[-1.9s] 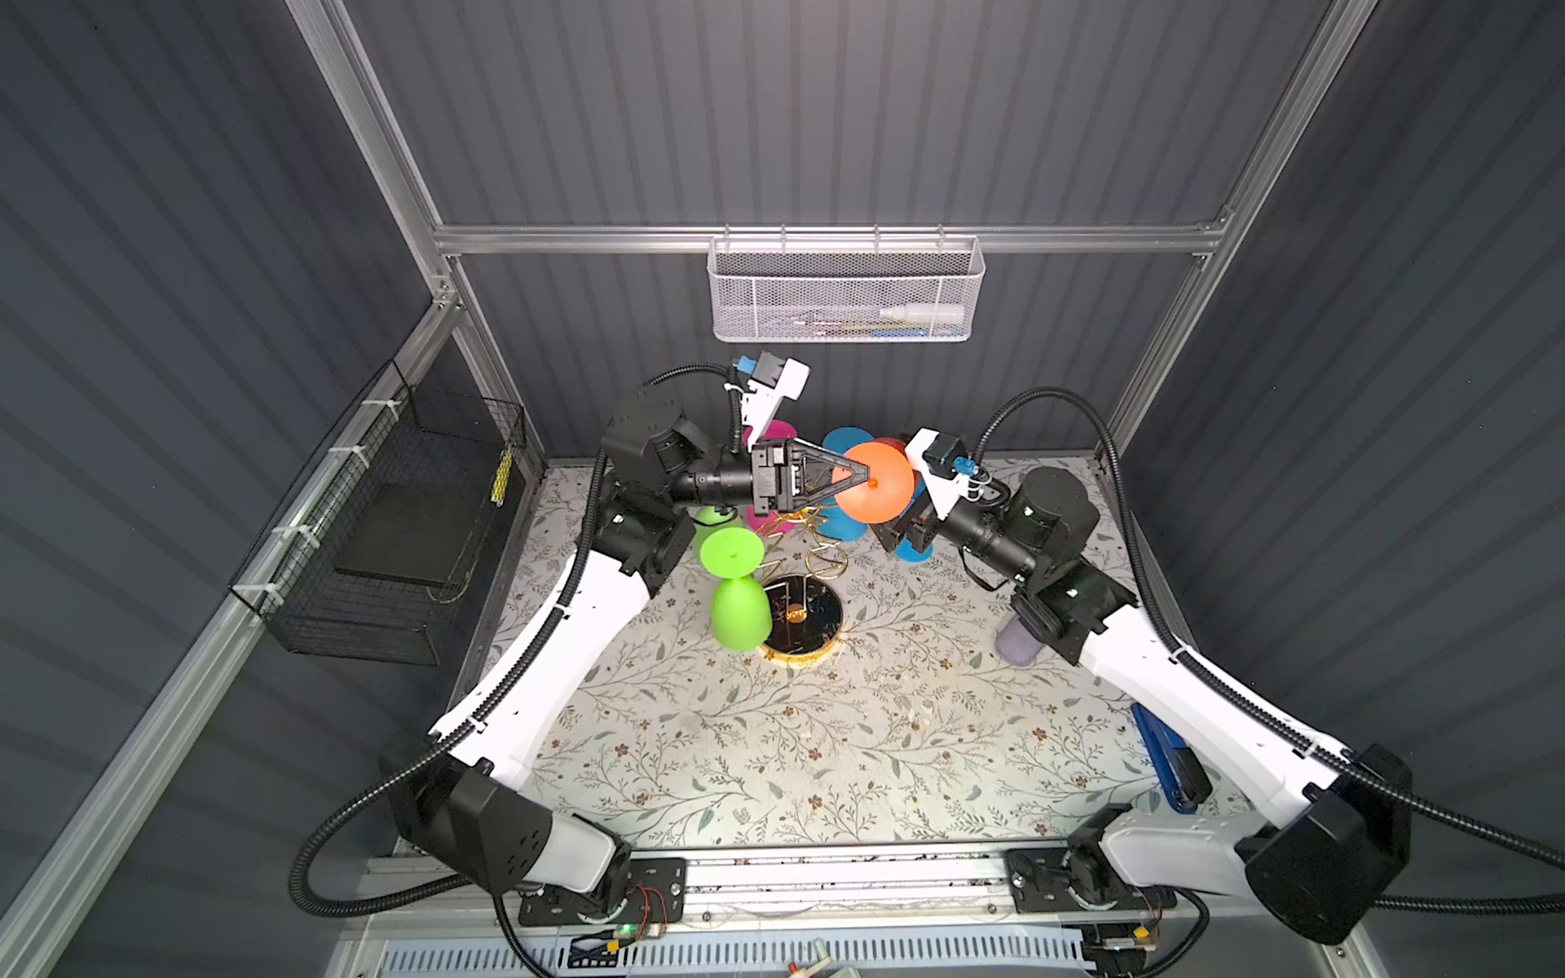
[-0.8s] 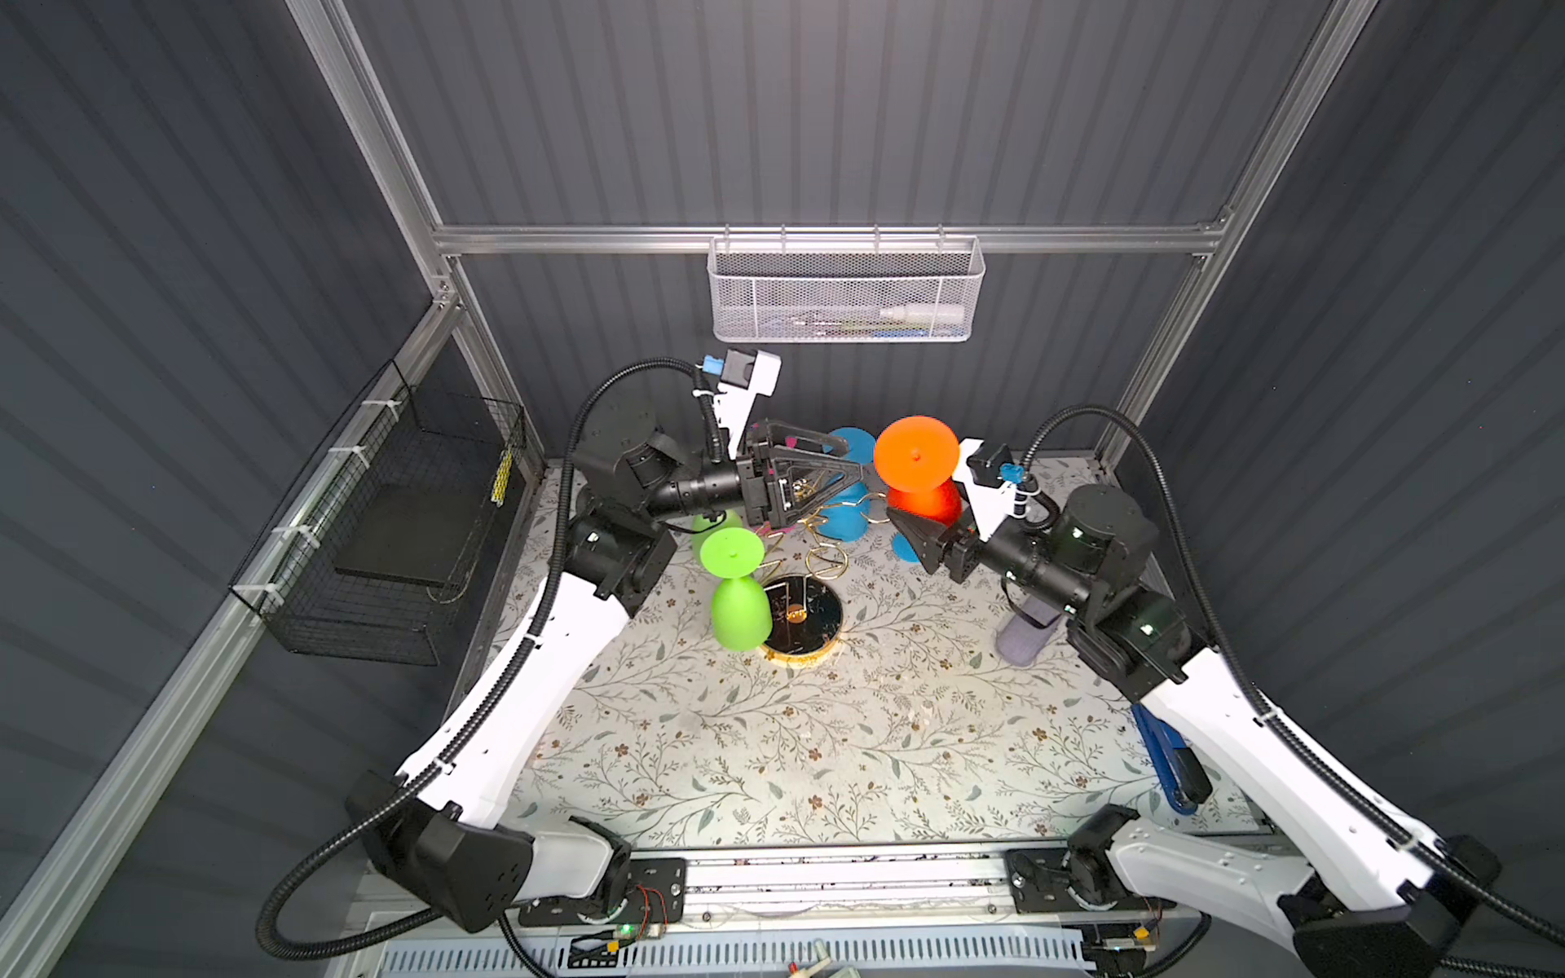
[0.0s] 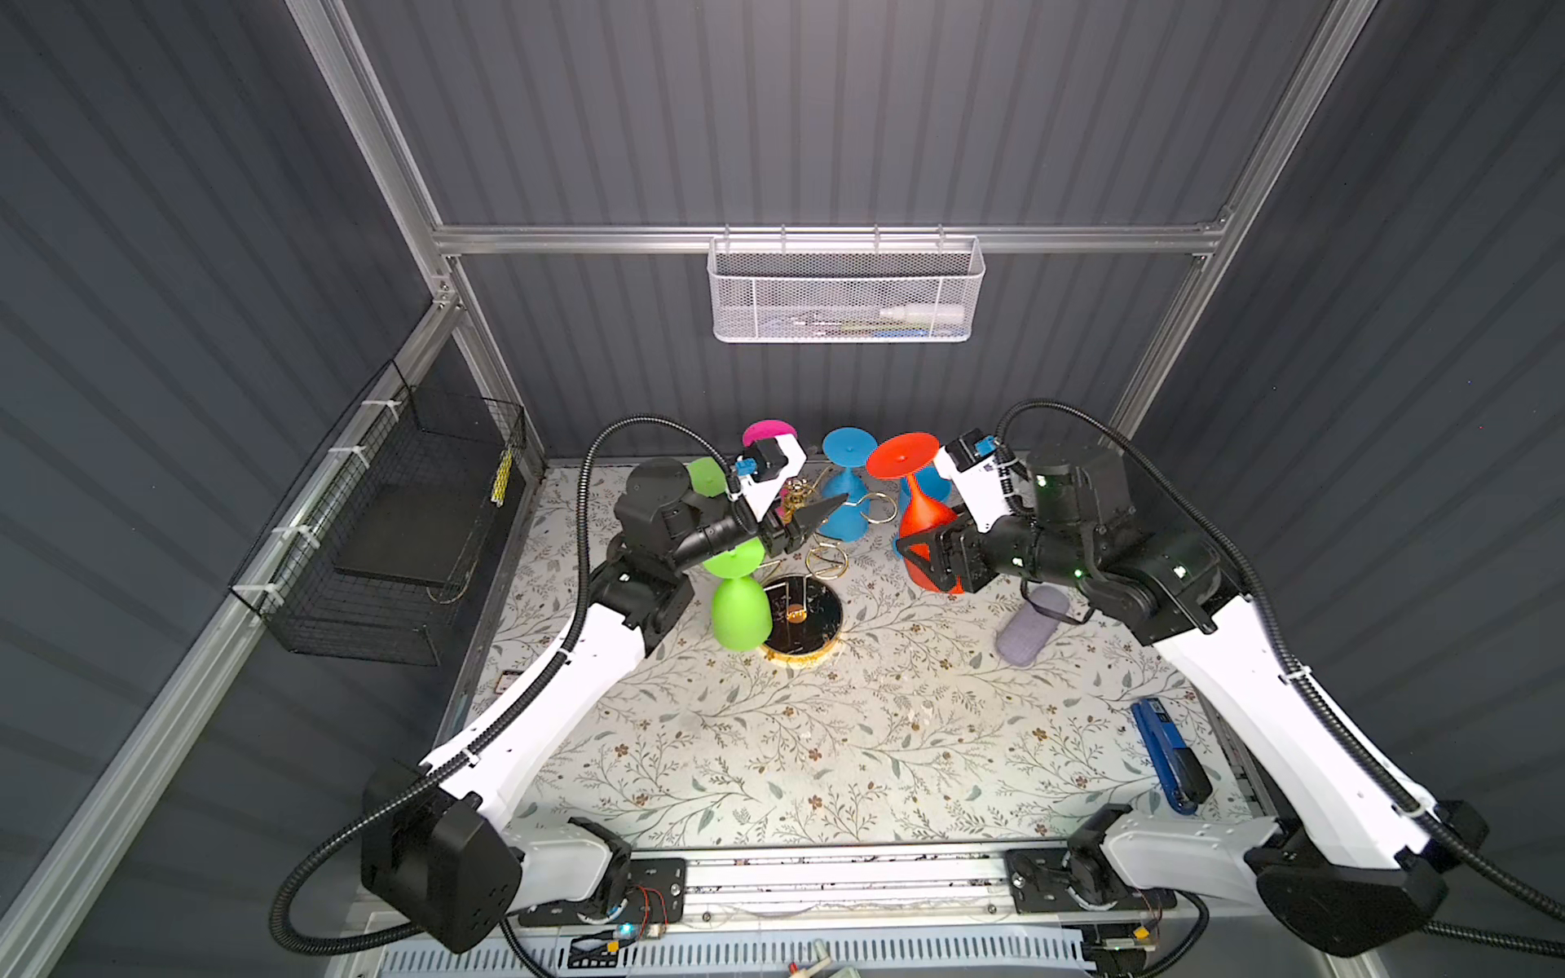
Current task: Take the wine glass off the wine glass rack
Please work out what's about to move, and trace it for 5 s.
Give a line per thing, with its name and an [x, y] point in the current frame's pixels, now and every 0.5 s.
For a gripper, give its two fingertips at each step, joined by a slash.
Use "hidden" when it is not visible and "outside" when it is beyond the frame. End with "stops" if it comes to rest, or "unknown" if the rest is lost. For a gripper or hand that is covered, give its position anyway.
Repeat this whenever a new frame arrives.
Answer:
red wine glass: [924, 521] [907, 531] [892, 537] [886, 540] [887, 515] [884, 503] [880, 494] [878, 489] [880, 487] [955, 475] [1007, 494]
robot's left gripper: [817, 450]/[845, 494] [826, 450]/[849, 497] [837, 459]/[854, 499] [844, 475]/[848, 485] [818, 462]/[820, 464] [794, 457]/[796, 459] [795, 458]/[797, 459] [797, 460]/[799, 462] [795, 459]/[799, 462] [737, 447]/[799, 469] [674, 451]/[750, 462]
robot's right gripper: [898, 541]/[936, 516] [880, 547]/[916, 522] [863, 558]/[898, 533] [857, 561]/[892, 536] [868, 553]/[916, 519] [959, 532]/[997, 502] [948, 507]/[975, 497] [930, 491]/[941, 488] [929, 489]/[930, 489] [992, 485]/[992, 485] [1095, 497]/[1095, 497]

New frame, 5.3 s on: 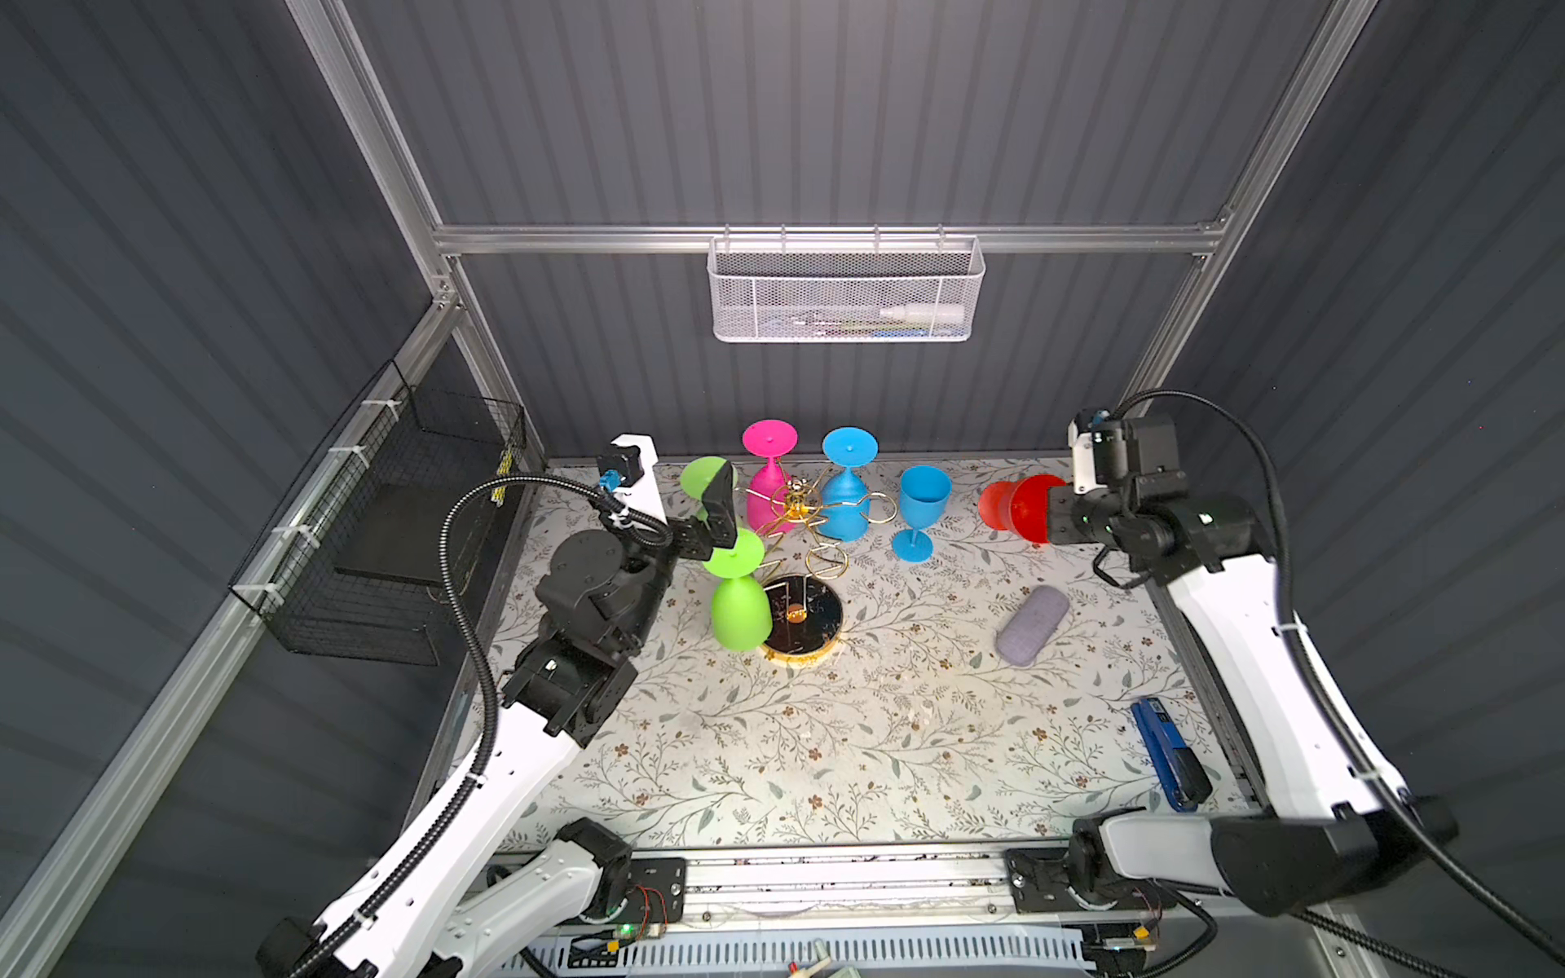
red wine glass: [1029, 509] [995, 499] [985, 506] [982, 516] [988, 521] stops
robot's left gripper: [652, 461]/[731, 467] [628, 473]/[709, 479] [628, 478]/[709, 484] [618, 491]/[697, 489] [615, 480]/[666, 468] [651, 529]/[667, 513] [698, 554]/[714, 543] [711, 553]/[721, 546] [712, 549]/[717, 546] [715, 540]/[716, 540] [717, 534]/[718, 534]
robot's right gripper: [1069, 502]/[1069, 502] [1030, 486]/[1031, 486] [1016, 493]/[1016, 493] [999, 493]/[1018, 491] [1006, 451]/[1060, 457] [997, 485]/[1044, 494] [990, 493]/[1031, 503] stops

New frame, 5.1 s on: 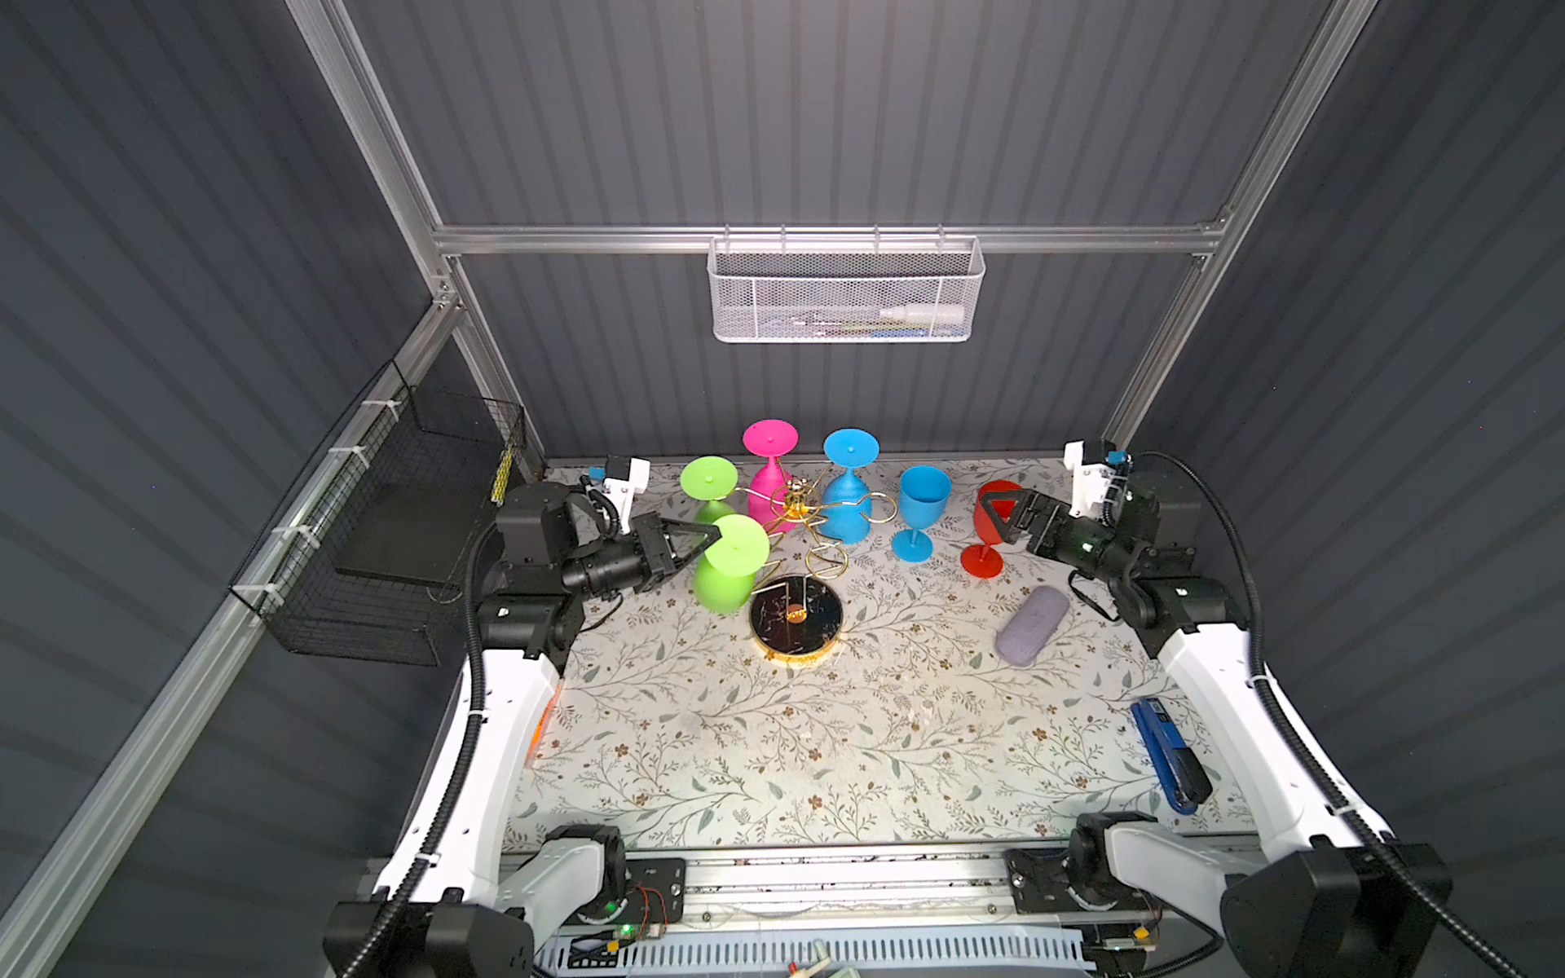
green wine glass: [729, 565] [727, 551] [734, 540] [732, 542] [742, 541] [740, 533] [732, 525] [709, 521] [643, 521] [691, 459] [734, 423]
robot's left gripper: [718, 533]/[718, 532] [719, 516]/[720, 515] [727, 509]/[727, 508] [726, 510]/[726, 509] [741, 509]/[742, 509] [748, 504]/[749, 504] [739, 492]/[741, 492] [714, 491]/[716, 490] [653, 491]/[655, 491] [670, 414]/[672, 414] [711, 401]/[712, 401]
robot's right gripper: [987, 497]/[1026, 508] [990, 496]/[1031, 506] [992, 496]/[1033, 505] [993, 496]/[1033, 505] [992, 497]/[1032, 507] [992, 500]/[1032, 510] [994, 503]/[1034, 512] [995, 506]/[1036, 515] [995, 508]/[1036, 516] [1000, 495]/[1043, 497] [948, 492]/[992, 459]

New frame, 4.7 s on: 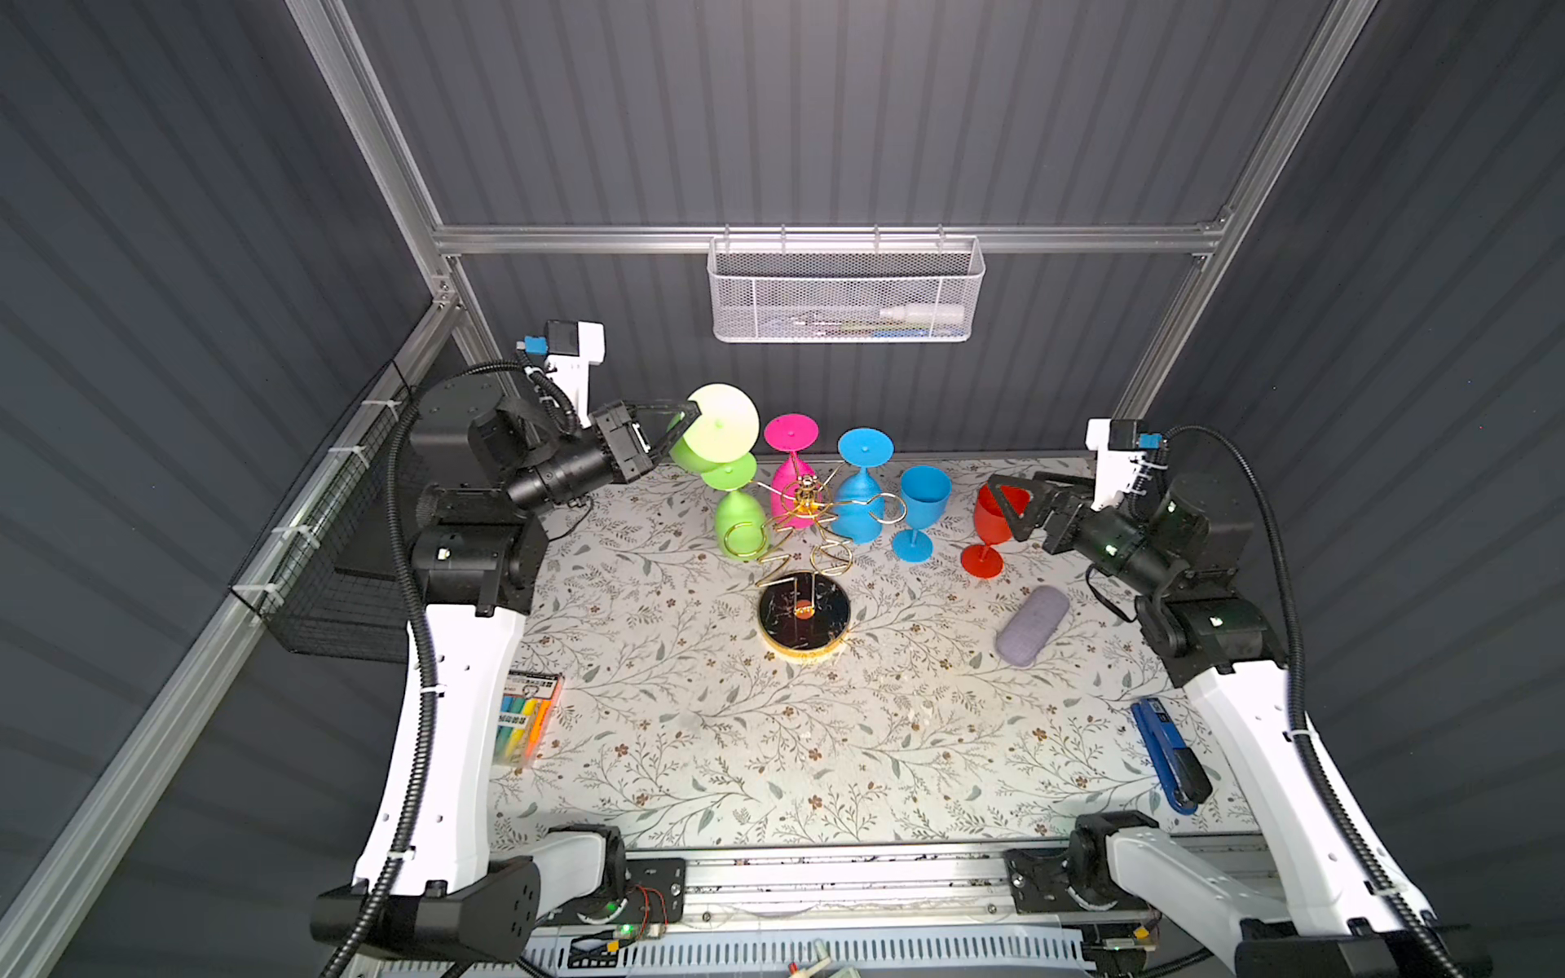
green wine glass: [714, 430] [761, 434] [819, 457] [841, 471] [841, 467] [860, 471] [896, 488] [916, 507] [909, 514] [895, 526] [889, 527]
robot's left gripper: [696, 409]/[696, 409] [759, 412]/[759, 412] [794, 429]/[794, 429] [812, 440]/[812, 439] [811, 435]/[811, 435] [812, 431]/[811, 429] [794, 418]/[811, 425] [769, 421]/[801, 450] [819, 434]/[840, 483] [842, 445]/[859, 489] [847, 449]/[857, 474]
robot's right gripper: [993, 481]/[1035, 474] [919, 506]/[962, 453] [856, 509]/[894, 441] [814, 501]/[850, 433] [816, 491]/[849, 436] [828, 497]/[860, 446] [870, 523]/[905, 483] [892, 527]/[930, 501] [881, 531]/[917, 507] [865, 541]/[899, 517] [853, 545]/[887, 522]

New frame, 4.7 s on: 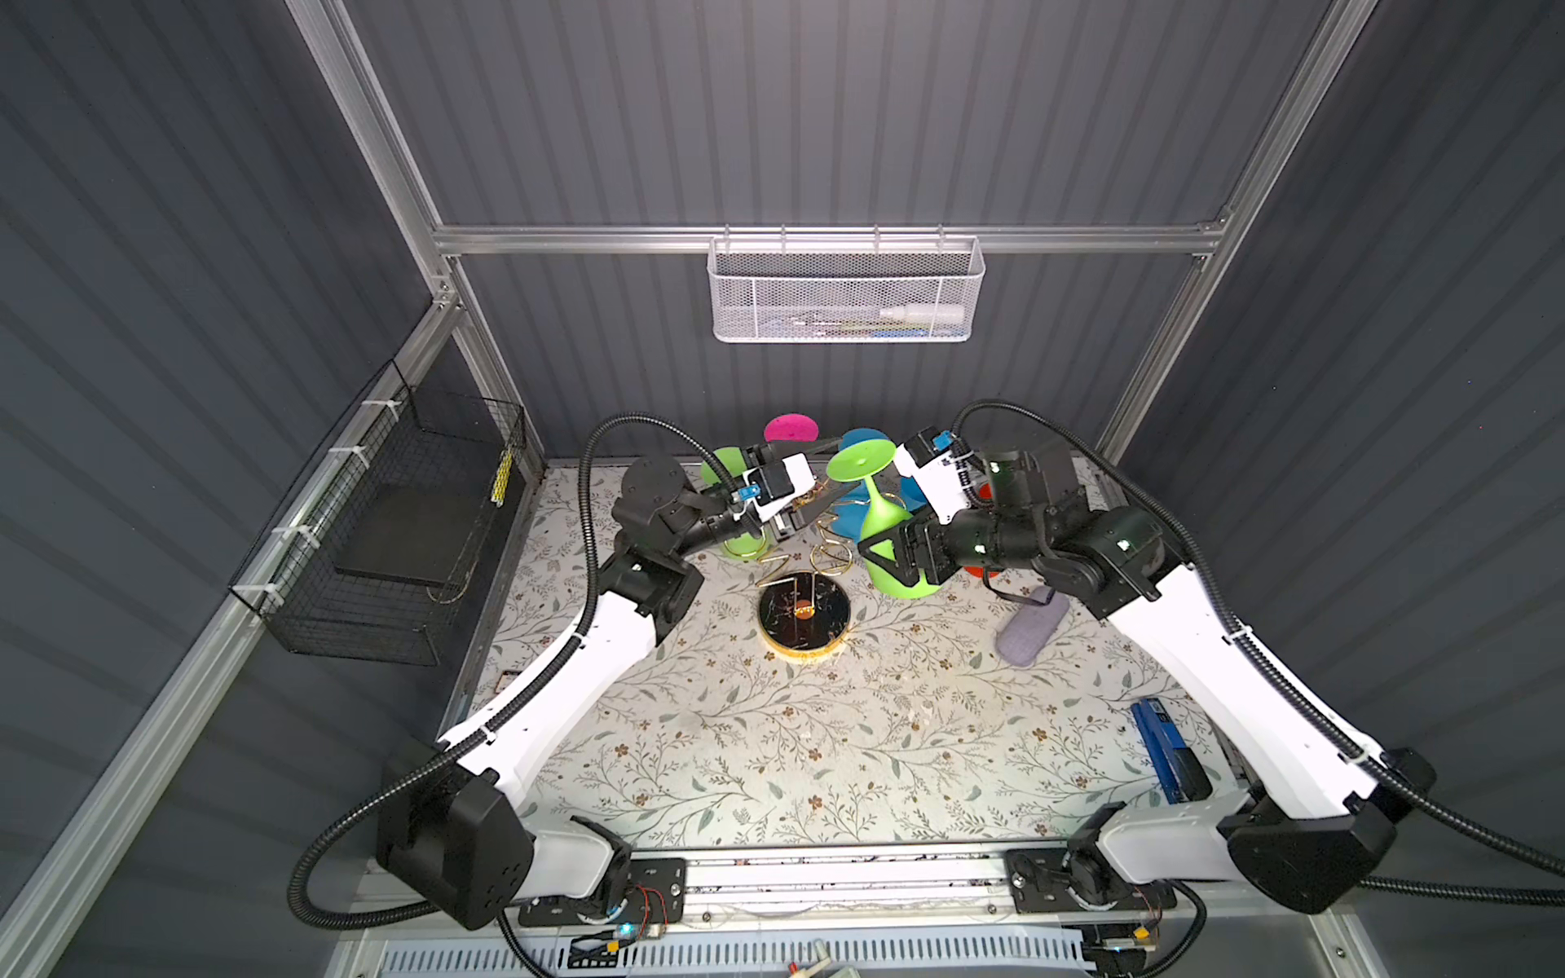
green wine glass: [890, 531] [888, 525] [886, 519] [880, 507] [875, 493] [871, 483] [871, 479] [954, 462] [1071, 489] [1105, 515] [1074, 520]
robot's left gripper: [841, 440]/[858, 481] [850, 455]/[856, 470] [837, 462]/[838, 464] [795, 445]/[797, 446] [790, 456]/[793, 457] [791, 458]/[793, 459] [786, 456]/[793, 459] [723, 442]/[787, 464] [648, 446]/[727, 458] [598, 476]/[675, 474] [596, 486]/[673, 483]
robot's right gripper: [859, 544]/[893, 521] [854, 545]/[887, 523] [858, 540]/[901, 509] [953, 526]/[979, 501] [947, 516]/[965, 502] [918, 495]/[927, 490] [918, 485]/[919, 485] [964, 469]/[964, 469] [1147, 501]/[1147, 501] [1138, 529]/[1138, 529] [1113, 515]/[1114, 515]

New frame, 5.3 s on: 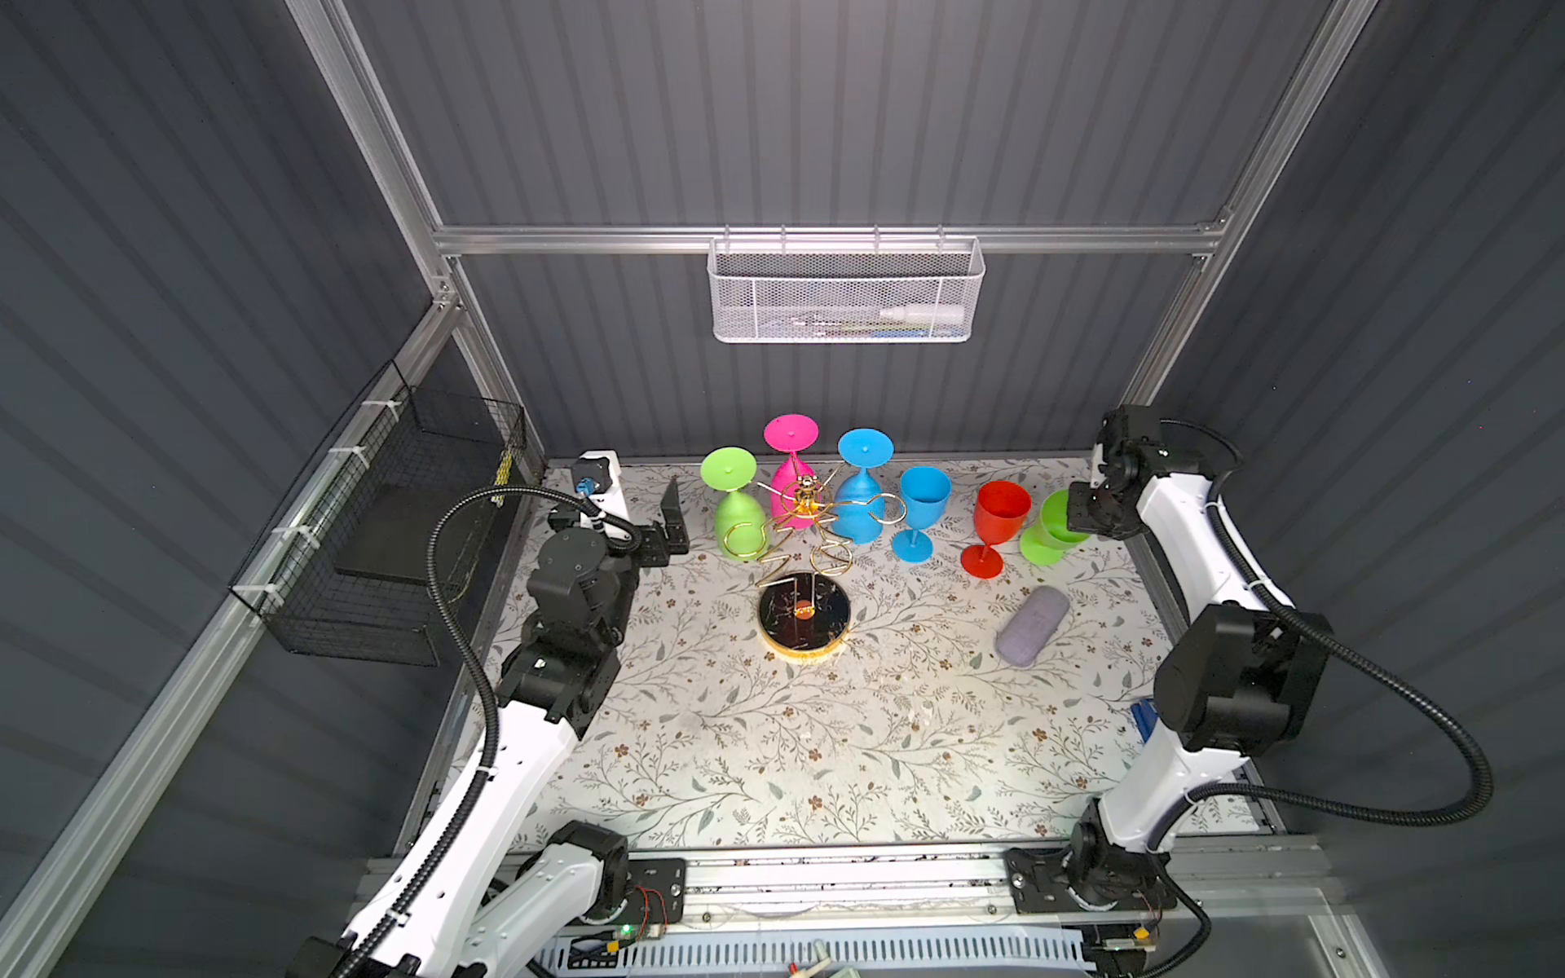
robot's left gripper: [596, 486]/[673, 484] [599, 486]/[676, 485] [602, 487]/[678, 486] [604, 487]/[679, 487] [607, 487]/[682, 487] [608, 488]/[683, 489] [603, 480]/[674, 473] [630, 475]/[656, 454] [673, 473]/[693, 456] [704, 474]/[717, 464] [707, 463]/[712, 460]
robot's right gripper: [1094, 518]/[1095, 518] [1083, 524]/[1084, 525] [1079, 524]/[1080, 524] [1076, 528]/[1080, 528] [1086, 529]/[1089, 529] [1078, 528]/[1102, 530] [1078, 479]/[1123, 489] [1057, 492]/[1104, 504] [1025, 524]/[1066, 529] [995, 544]/[1032, 547] [982, 543]/[1017, 545]

